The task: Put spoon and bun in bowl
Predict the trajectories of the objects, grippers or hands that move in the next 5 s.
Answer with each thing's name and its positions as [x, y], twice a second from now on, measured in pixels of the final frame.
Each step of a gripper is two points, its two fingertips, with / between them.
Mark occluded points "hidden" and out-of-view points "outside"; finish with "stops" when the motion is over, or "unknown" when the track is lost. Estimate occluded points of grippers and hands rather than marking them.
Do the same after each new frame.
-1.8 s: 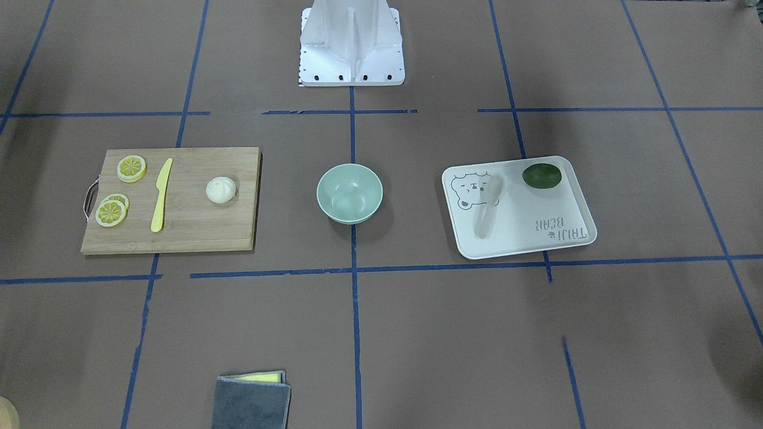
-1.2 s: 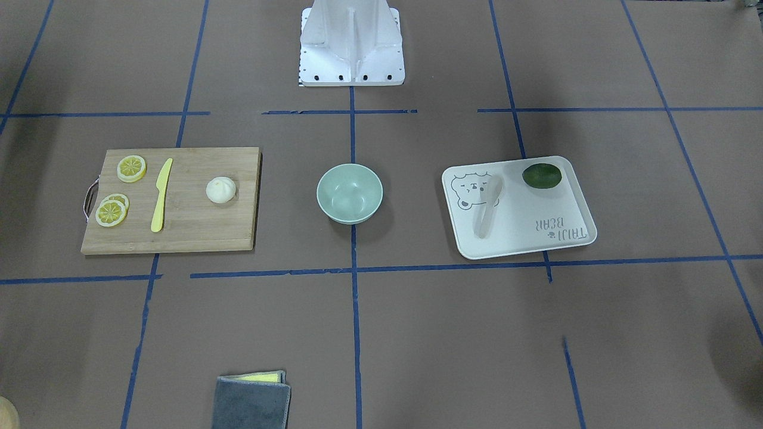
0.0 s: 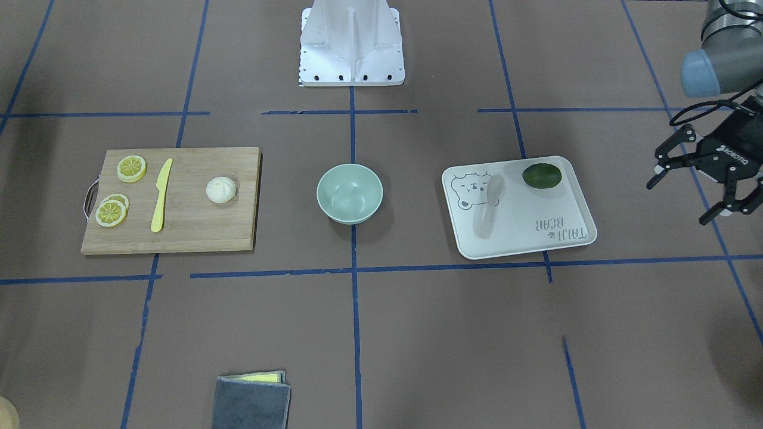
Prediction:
white spoon: [489, 205] [489, 205] [489, 205] [489, 205] [489, 205] [471, 206] [451, 208] [429, 209] [392, 204] [381, 205] [370, 205]
robot's left gripper: [703, 223]/[652, 190] [603, 213]/[562, 183] [543, 225]/[502, 206] [517, 222]/[484, 208] [503, 219]/[480, 209] [492, 217]/[485, 215] [478, 214]/[471, 213] [430, 214]/[423, 216] [383, 205]/[377, 208] [375, 203]/[365, 207] [396, 188]/[359, 198]

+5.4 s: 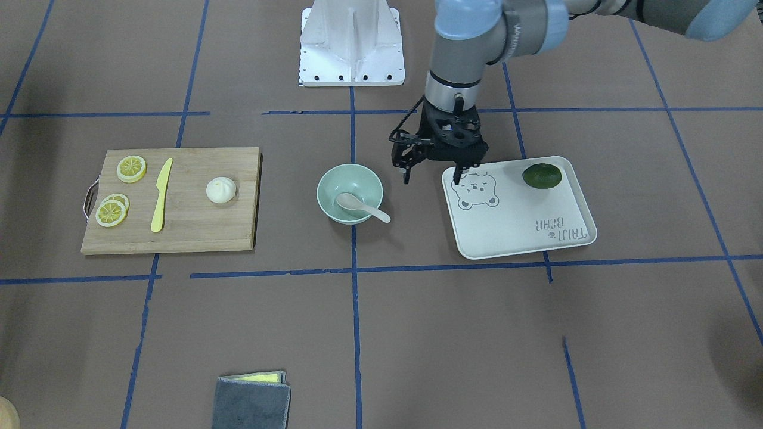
round white bun: [221, 189] [221, 189] [221, 189] [221, 189] [221, 189] [221, 189] [221, 189] [221, 189] [221, 189] [258, 189] [311, 190]
robot's left gripper: [456, 186]/[410, 184] [641, 215]/[585, 203] outside/[760, 175] outside stops
robot's right gripper: outside outside [81, 156]/[34, 171] [158, 152]/[111, 162] [217, 167]/[173, 174] [241, 179]/[198, 185] [237, 185]/[196, 190] [229, 190]/[210, 192] [223, 190]/[220, 191] [259, 183]/[257, 183] [316, 192]/[313, 192]

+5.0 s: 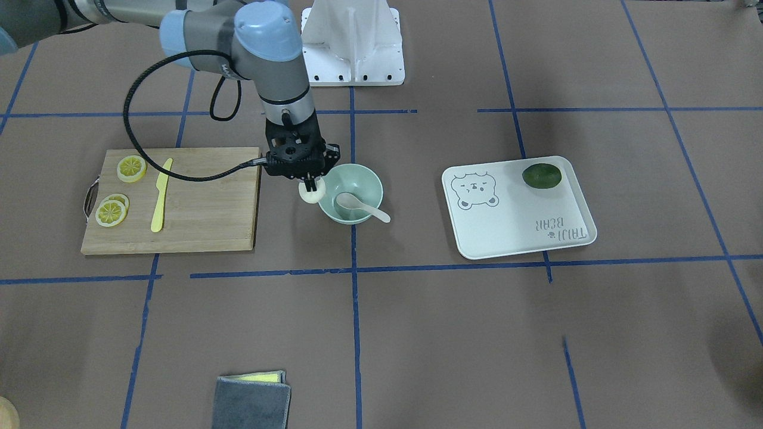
round white bun: [311, 189] [321, 192] [330, 196] [338, 198] stops
robot's right gripper: [315, 192]/[312, 192] [341, 193]/[338, 194] [345, 198]/[342, 198] [361, 196]/[330, 196] [337, 207]/[294, 209] [198, 217]/[143, 226] outside outside outside stops

